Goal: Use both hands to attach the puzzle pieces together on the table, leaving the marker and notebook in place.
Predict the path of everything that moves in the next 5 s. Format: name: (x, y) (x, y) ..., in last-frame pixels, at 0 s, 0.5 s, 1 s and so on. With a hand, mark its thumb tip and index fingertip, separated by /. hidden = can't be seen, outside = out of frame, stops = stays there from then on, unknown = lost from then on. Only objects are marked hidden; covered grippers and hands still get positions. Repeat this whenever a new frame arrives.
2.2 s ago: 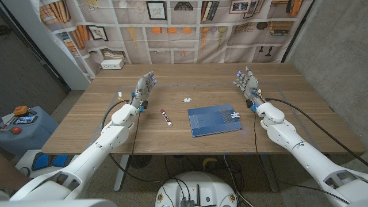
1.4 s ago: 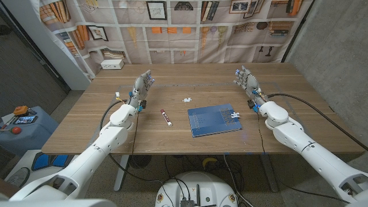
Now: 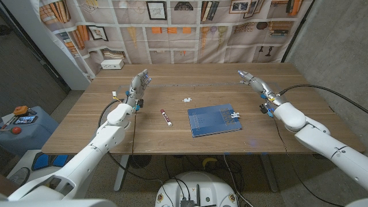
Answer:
right robot hand: (240, 82)/(239, 71) (243, 83)/(241, 74) (243, 85)/(243, 77) (243, 92)/(244, 81) (244, 100)/(243, 84) (244, 105)/(241, 87) (244, 108)/(240, 90) (243, 111)/(239, 94) (242, 113)/(239, 97) (241, 116)/(238, 100) (240, 118)/(238, 103)

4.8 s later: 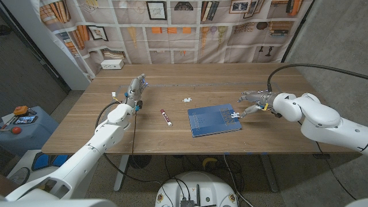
right robot hand: (240, 117)/(238, 102) (240, 119)/(238, 104) (240, 120)/(238, 106) (240, 121)/(237, 108) (240, 121)/(236, 109) (239, 120)/(235, 110) (239, 120)/(235, 110) (239, 119)/(236, 110) (239, 119)/(236, 111) stops

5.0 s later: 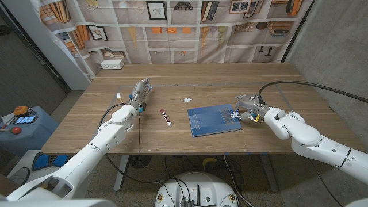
white puzzle piece: (235, 115) (235, 115) (235, 115) (235, 114) (236, 113) (236, 112) (236, 109) (236, 105) (237, 102) (236, 99) (235, 97)
left robot hand: (147, 86)/(149, 78) (147, 86)/(149, 79) (148, 86)/(150, 79) (148, 86)/(150, 79) (148, 86)/(150, 79) (149, 86)/(151, 79) (151, 86)/(153, 79) (154, 85)/(157, 78) (159, 84)/(162, 76) (165, 81)/(166, 76) (169, 85)/(170, 79)
right robot hand: (239, 118)/(237, 113) (239, 118)/(237, 113) (239, 118)/(237, 113) (239, 117)/(237, 113) (240, 116)/(238, 112) (240, 115)/(239, 110) (240, 112)/(239, 108) (240, 108)/(239, 104) (241, 104)/(240, 101) (240, 102)/(239, 98) (239, 100)/(238, 96)

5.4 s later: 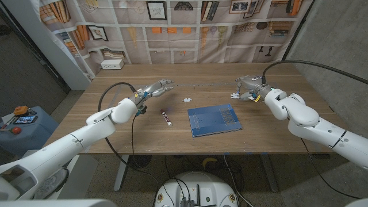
white puzzle piece: (235, 96) (233, 94) (232, 92) (230, 90) (227, 89) (224, 88) (222, 88) (219, 88) (217, 88) (214, 89) (210, 89)
left robot hand: (173, 87)/(173, 82) (174, 92)/(176, 84) (176, 96)/(179, 87) (179, 99)/(181, 90) (181, 102)/(183, 94) (183, 104)/(184, 97) (183, 106)/(185, 99) stops
right robot hand: (239, 98)/(237, 95) (237, 96)/(236, 93) (236, 94)/(235, 91) (234, 92)/(232, 89) (231, 91)/(230, 88) (228, 90)/(227, 87) (226, 90)/(225, 87) (223, 90)/(222, 87) (221, 90)/(220, 87) (218, 90)/(216, 87) (214, 91)/(213, 88)

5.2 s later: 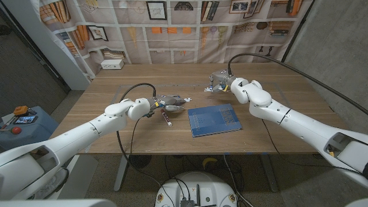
white puzzle piece: (208, 90) (206, 91) (203, 91) (201, 92) (199, 94) (196, 95) (195, 95) (195, 96) stops
right robot hand: (212, 91)/(211, 88) (209, 92)/(208, 89) (207, 93)/(206, 90) (205, 94)/(204, 91) (202, 95)/(202, 92) (200, 96)/(199, 93) (199, 97)/(198, 94) (198, 97)/(197, 94) stops

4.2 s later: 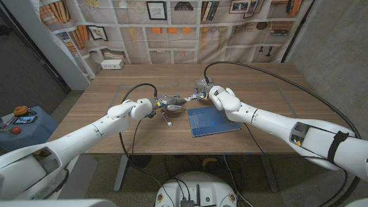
right robot hand: (197, 98)/(196, 95) (196, 98)/(195, 95) (196, 99)/(195, 95) (196, 99)/(195, 96) (195, 99)/(195, 96) (195, 99)/(194, 96) (195, 100)/(194, 96) (195, 100)/(194, 96) (195, 101)/(193, 95) (192, 101)/(192, 93) (189, 98)/(192, 90)

